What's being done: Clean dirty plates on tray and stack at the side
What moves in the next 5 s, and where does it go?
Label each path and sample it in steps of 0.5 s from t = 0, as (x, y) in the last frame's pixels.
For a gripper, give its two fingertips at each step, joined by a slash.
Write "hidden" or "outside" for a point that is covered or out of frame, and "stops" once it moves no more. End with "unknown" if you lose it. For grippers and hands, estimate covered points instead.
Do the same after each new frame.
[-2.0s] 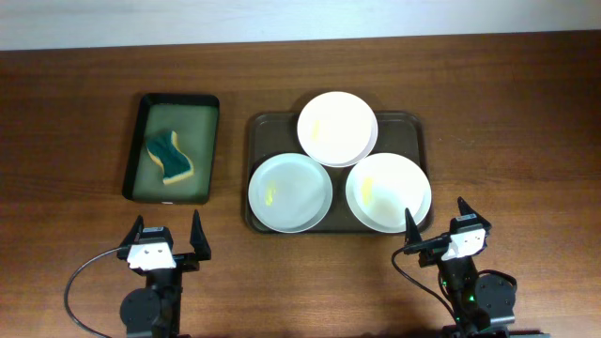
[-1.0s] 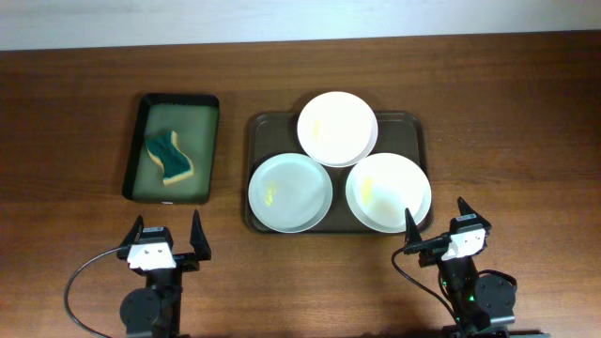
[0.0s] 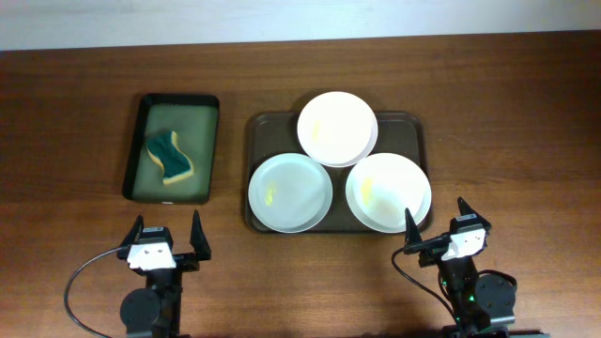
green and yellow sponge: (169, 157) (169, 157) (169, 157) (169, 157) (169, 157) (169, 157) (169, 157) (169, 157) (170, 158) (168, 146) (165, 134)
robot's left gripper: (144, 217)/(194, 212) (144, 217)/(194, 212) (145, 206)/(196, 204) (149, 195)/(210, 216) (147, 123)/(198, 123) (133, 128)/(175, 110) (157, 150)/(186, 134) (164, 163)/(189, 149) (164, 165)/(183, 155) (159, 161)/(186, 147) (173, 153)/(173, 153)

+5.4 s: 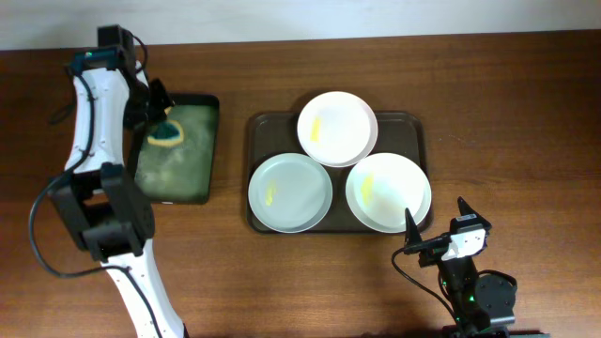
green and yellow sponge: (163, 124) (155, 103) (147, 83) (143, 73) (147, 81) (131, 57) (146, 91) (168, 103) (229, 132) (302, 186) (299, 187)
robot's left gripper: (165, 119)/(165, 119) (163, 112)/(163, 112) (166, 111)/(166, 111) (149, 82)/(149, 82) (130, 57)/(130, 57) (156, 102)/(156, 102) (163, 126)/(163, 126) (135, 57)/(135, 57) (267, 138)/(267, 138) (308, 181)/(308, 181) (303, 181)/(303, 181)
robot's right gripper: (408, 210)/(457, 199) (408, 210)/(457, 199) (408, 210)/(457, 199) (408, 210)/(457, 199) (408, 210)/(457, 199) (408, 210)/(457, 199) (408, 210)/(457, 199) (408, 210)/(457, 199) (408, 210)/(457, 199) (408, 210)/(457, 199) (403, 236)/(452, 198)

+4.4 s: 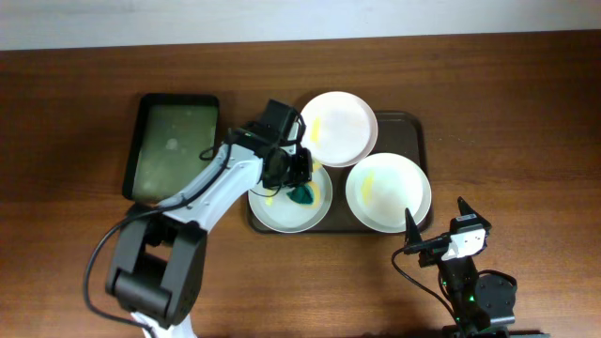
green and yellow sponge: (302, 186) (300, 187) (299, 188) (298, 189) (297, 190) (297, 190) (297, 190) (294, 189) (287, 188) (281, 187) (274, 183)
robot's left gripper: (308, 177)/(308, 177) (304, 181)/(304, 181) (302, 181)/(302, 181) (302, 182)/(302, 182) (302, 184)/(302, 184) (302, 184)/(302, 184) (302, 184)/(302, 184) (302, 184)/(302, 184) (306, 185)/(306, 185) (291, 186)/(291, 186) (264, 180)/(264, 180)
robot's right gripper: (408, 210)/(457, 199) (392, 222)/(438, 191) (443, 200)/(516, 174) (372, 143)/(393, 137) (339, 164)/(369, 165) (332, 160)/(344, 160) (323, 174)/(333, 173) (327, 179)/(332, 179) (325, 181)/(328, 181) stops

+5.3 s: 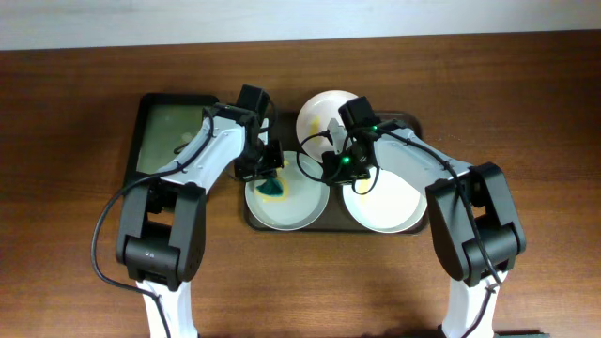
green and yellow sponge: (269, 179) (280, 191) (275, 194) (264, 185) (263, 172) (272, 184) (232, 168) (192, 151) (178, 150) (170, 151) (170, 152)
light blue plate: (287, 191) (287, 191) (287, 191) (287, 190) (287, 190) (288, 189) (294, 180) (301, 170) (303, 149) (307, 132) (317, 132)
robot's left gripper: (276, 175)/(276, 175) (284, 188)/(305, 183) (279, 194)/(279, 194) (255, 189)/(255, 189) (273, 167)/(273, 167) (275, 184)/(275, 184) (240, 157)/(240, 157) (193, 142)/(193, 142) (165, 147)/(165, 147) stops
robot's right gripper: (325, 180)/(325, 180) (325, 180)/(325, 180) (325, 180)/(325, 180) (325, 180)/(325, 180) (325, 180)/(325, 180) (325, 180)/(325, 180) (327, 177)/(327, 177) (333, 150)/(334, 150) (318, 122)/(318, 121) (309, 114)/(309, 113) (313, 124)/(313, 124)

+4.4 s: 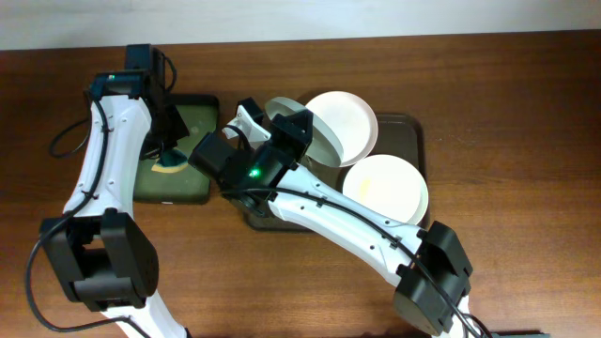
green and yellow sponge: (170, 151) (170, 152) (170, 153) (170, 153) (170, 153) (170, 152) (170, 152) (170, 152) (196, 147) (243, 151) (279, 166)
light blue plate: (304, 132) (314, 132) (324, 132) (388, 129) (467, 126) stops
pale pink plate: (337, 129) (337, 129) (337, 129) (337, 129) (337, 129) (337, 129) (337, 129) (336, 129) (306, 149) (291, 166) (289, 167)
robot's left gripper: (165, 147)/(165, 147) (165, 147)/(165, 147) (165, 149)/(165, 149) (165, 148)/(165, 148) (165, 148)/(165, 148) (165, 147)/(165, 147) (165, 147)/(165, 147) (166, 147)/(166, 147) (198, 142)/(198, 142) (239, 138)/(239, 138) (281, 163)/(281, 163)
robot's right gripper: (309, 114)/(309, 113) (297, 136)/(297, 135) (339, 125)/(339, 125) (483, 104)/(483, 104) (502, 135)/(510, 140) (441, 102)/(458, 112) (366, 115)/(392, 115) (369, 129)/(372, 129) (337, 149)/(337, 149) (329, 164)/(329, 164) (326, 165)/(326, 165)

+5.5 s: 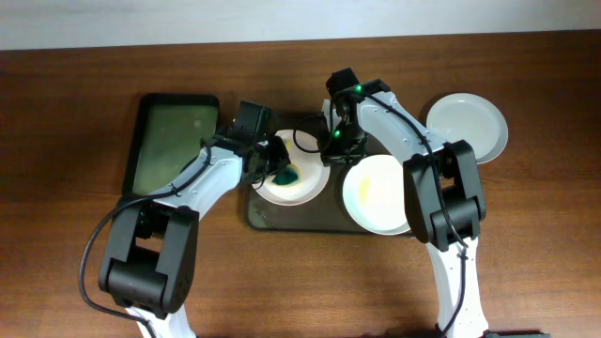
green and yellow sponge: (283, 166) (276, 170) (265, 167) (261, 145) (245, 138) (229, 131) (168, 141) (152, 154) (173, 150) (199, 141) (254, 134)
pale pink plate: (289, 167) (288, 168) (286, 169) (285, 169) (288, 168) (291, 166) (296, 113) (295, 104) (296, 131) (298, 164) (284, 167)
robot's left gripper: (283, 162)/(283, 162) (283, 166)/(283, 166) (248, 171)/(248, 171) (284, 149)/(284, 149) (263, 161)/(263, 161) (208, 131)/(208, 131) (150, 133)/(150, 133) (144, 151)/(144, 151) (156, 150)/(156, 150) (201, 137)/(201, 137) (255, 131)/(255, 131)
robot's right gripper: (326, 165)/(326, 165) (326, 165)/(326, 165) (322, 167)/(322, 167) (322, 167)/(322, 167) (322, 167)/(322, 167) (326, 163)/(326, 163) (339, 88)/(339, 88) (306, 76)/(306, 76) (325, 99)/(325, 99) (332, 157)/(332, 156) (319, 155)/(319, 155)

